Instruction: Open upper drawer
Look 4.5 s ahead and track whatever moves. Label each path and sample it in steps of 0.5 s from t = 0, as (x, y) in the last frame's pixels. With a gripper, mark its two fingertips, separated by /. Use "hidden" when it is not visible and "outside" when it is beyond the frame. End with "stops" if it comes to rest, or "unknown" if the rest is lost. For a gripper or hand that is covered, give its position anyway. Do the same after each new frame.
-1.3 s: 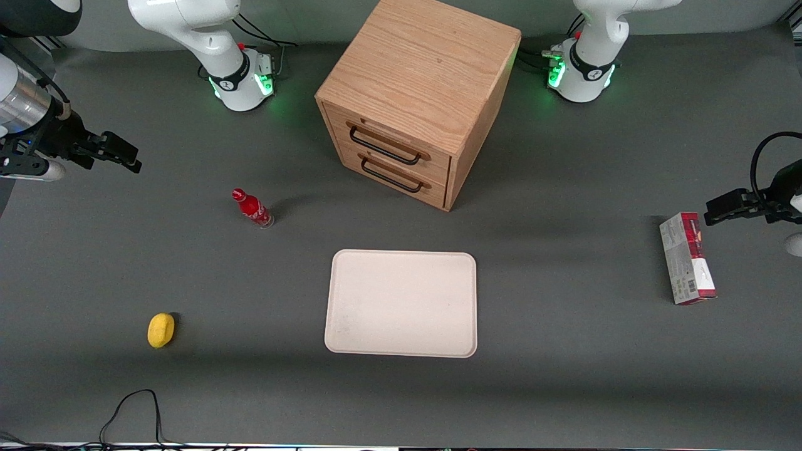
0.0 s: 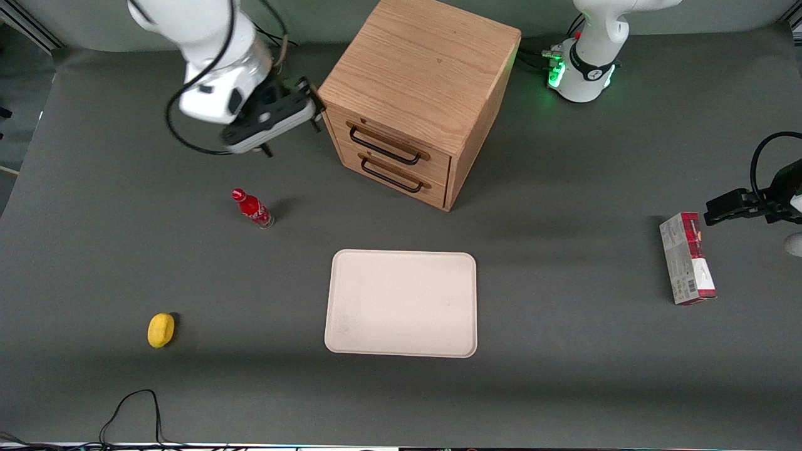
wooden upper drawer with black handle: (407, 105) (407, 105) (407, 105) (406, 107) (401, 117) (388, 140) (372, 170) (367, 178) stops
left gripper: (318, 127)/(322, 108) (346, 111)/(343, 91) (375, 134)/(368, 115) (386, 155)/(381, 140) (379, 165)/(377, 154) (364, 190)/(362, 181) (343, 223)/(342, 214) (309, 231)/(307, 220) (234, 229)/(233, 212) (190, 228)/(189, 207)

